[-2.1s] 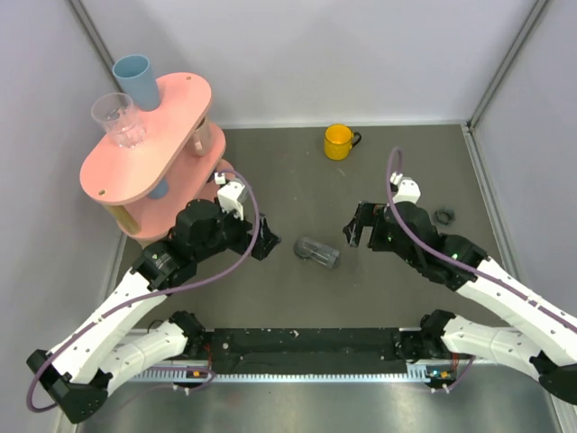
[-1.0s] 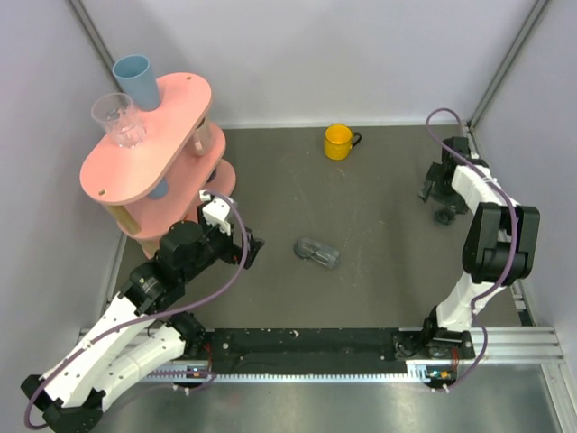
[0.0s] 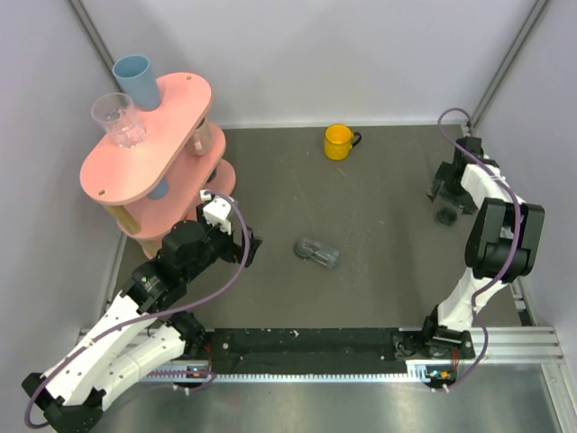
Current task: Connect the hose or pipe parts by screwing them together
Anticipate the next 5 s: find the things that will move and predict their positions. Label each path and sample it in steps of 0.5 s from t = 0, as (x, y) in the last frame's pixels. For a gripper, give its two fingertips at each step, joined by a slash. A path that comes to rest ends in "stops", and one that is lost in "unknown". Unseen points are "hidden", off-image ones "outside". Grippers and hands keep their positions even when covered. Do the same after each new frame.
clear elbow pipe with gray collar: (316, 252) (316, 252) (316, 252) (316, 252) (316, 252) (316, 252) (316, 252) (316, 252) (316, 252) (331, 246) (343, 244)
dark gray threaded ring: (444, 216) (444, 216) (444, 216) (436, 220) (403, 245) (353, 282) (319, 292) (309, 287) stops
robot's left gripper: (232, 225)/(260, 239) (233, 225)/(260, 239) (233, 225)/(260, 238) (232, 225)/(258, 237) (229, 227)/(255, 236) (231, 233)/(254, 236) (228, 243)/(251, 243) (243, 256)/(265, 258) (255, 263)/(274, 264) (256, 263)/(274, 264) (261, 261)/(279, 262)
robot's right gripper: (435, 201)/(463, 213) (442, 204)/(467, 216) (440, 207)/(459, 217) (439, 210)/(453, 216) (396, 231)/(410, 233) (353, 289)/(367, 288) (302, 283)/(329, 281) (315, 250)/(342, 239) (304, 248)/(323, 231) (316, 236)/(325, 229) (328, 236)/(346, 227)

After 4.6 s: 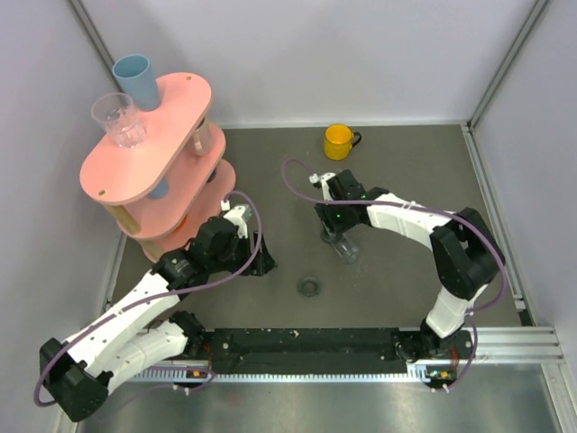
clear elbow pipe with gray collar: (340, 244) (344, 244) (337, 230) (329, 228) (324, 236) (324, 237) (325, 239) (328, 243) (330, 243) (327, 245) (317, 243)
robot's left gripper: (257, 263)/(276, 264) (262, 259)/(279, 260) (266, 236)/(280, 236) (285, 212)/(293, 209) (294, 220)/(301, 217) (298, 224)/(303, 221) (304, 224)/(304, 224) (299, 226)/(299, 226) (296, 227)/(302, 225) (308, 231)/(310, 229) (308, 233)/(308, 233)
robot's right gripper: (327, 233)/(338, 226) (332, 236)/(347, 229) (330, 220)/(342, 214) (320, 229)/(327, 218) (316, 235)/(323, 222) (317, 235)/(323, 223) (319, 239)/(325, 226) (325, 242)/(331, 229) (324, 243)/(330, 231) (323, 244)/(329, 231) (320, 253)/(333, 226)

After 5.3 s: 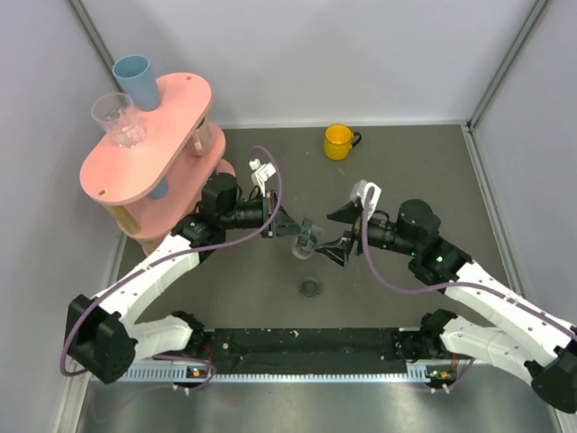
clear elbow pipe with gray collar: (307, 240) (306, 241) (306, 241) (306, 242) (304, 241) (304, 238) (306, 236) (310, 235) (318, 235) (339, 228) (366, 225)
robot's left gripper: (306, 231)/(306, 231) (304, 233)/(304, 233) (304, 234)/(304, 234) (304, 234)/(304, 234) (304, 233)/(304, 233) (289, 226)/(295, 226) (279, 227)/(282, 227) (296, 237)/(298, 237) (287, 235)/(296, 234) (286, 261)/(302, 262) (295, 279)/(319, 286)
robot's right gripper: (314, 247)/(327, 217) (301, 251)/(307, 220) (298, 248)/(303, 222) (298, 247)/(302, 226) (296, 246)/(300, 226) (299, 241)/(303, 220) (302, 243)/(305, 220) (302, 240)/(305, 216) (310, 242)/(314, 217) (329, 228)/(341, 205) (360, 226)/(377, 206)

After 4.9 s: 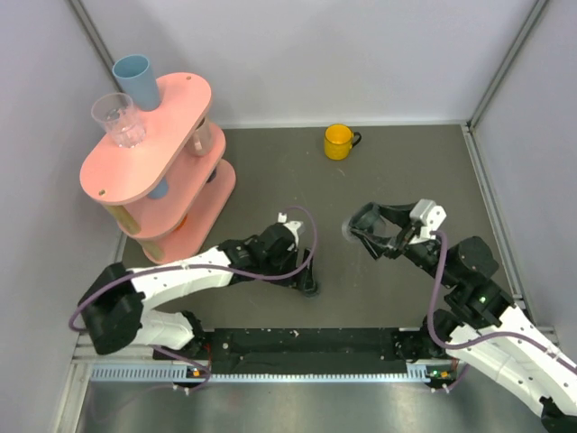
clear elbow pipe with gray collar: (363, 224) (374, 226) (374, 226) (368, 230) (348, 235) (332, 233) (322, 234) (313, 237) (309, 240) (307, 245) (306, 251)
dark gray threaded ring: (309, 287) (309, 287) (309, 286) (304, 270) (295, 241) (295, 233) (298, 232) (298, 233) (299, 236) (300, 238) (301, 242)
robot's left gripper: (289, 280)/(312, 286) (299, 277)/(322, 285) (299, 282)/(317, 289) (301, 280)/(315, 285) (286, 235)/(297, 235) (291, 229)/(297, 228) (294, 228)/(298, 227) (293, 230)/(297, 228) (294, 233)/(299, 232) (296, 233)/(300, 236) (297, 233)/(299, 247)
robot's right gripper: (353, 224)/(369, 204) (363, 227)/(380, 209) (363, 227)/(381, 209) (357, 229)/(374, 210) (334, 238)/(344, 215) (315, 247)/(321, 221) (306, 243)/(311, 216) (299, 245)/(304, 219) (301, 249)/(305, 223) (302, 252)/(306, 227) (302, 256)/(304, 231)

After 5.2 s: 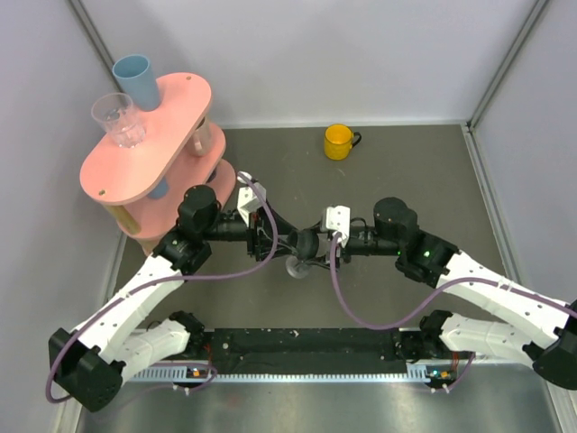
clear elbow pipe with gray collar: (306, 253) (311, 259) (315, 263) (317, 262) (316, 256) (312, 251) (310, 246) (316, 238) (322, 235) stops
dark gray threaded ring: (302, 244) (303, 250) (304, 253) (305, 251) (302, 245) (298, 240) (298, 235) (304, 229) (309, 228) stops
robot's left gripper: (298, 235)/(299, 250) (305, 240)/(301, 260) (305, 244)/(301, 263) (303, 241)/(300, 260) (300, 235)/(297, 255) (302, 224)/(299, 252) (296, 221)/(296, 250) (276, 224)/(287, 249) (293, 215)/(302, 218) (309, 226)/(315, 225) (313, 229)/(314, 229)
robot's right gripper: (303, 258)/(305, 233) (307, 264)/(308, 240) (308, 267)/(308, 245) (307, 264)/(309, 244) (305, 259)/(308, 238) (302, 255)/(305, 234) (303, 251)/(306, 228) (308, 243)/(312, 219) (315, 243)/(319, 218) stops

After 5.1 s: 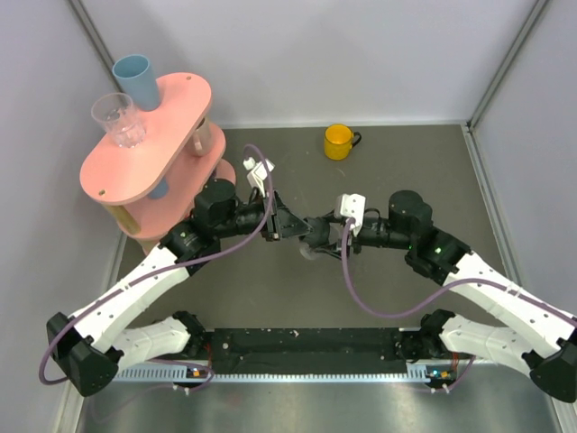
clear elbow pipe with gray collar: (321, 238) (316, 247) (323, 246) (323, 243) (324, 241) (325, 241) (324, 243) stops
robot's left gripper: (313, 230)/(314, 230) (307, 245)/(307, 245) (300, 234)/(304, 248) (283, 234)/(296, 250) (290, 233)/(303, 242) (295, 228)/(305, 235) (305, 226)/(312, 235) (309, 234)/(312, 241) (308, 236)/(310, 247) (310, 234)/(313, 244) (309, 232)/(312, 241)
robot's right gripper: (314, 245)/(318, 221) (311, 253)/(314, 230) (312, 251)/(315, 229) (314, 247)/(317, 223) (316, 248)/(319, 222) (316, 249)/(319, 223) (316, 250)/(318, 225) (314, 252)/(316, 227) (313, 255)/(315, 232) (317, 256)/(320, 230) (318, 258)/(321, 227)

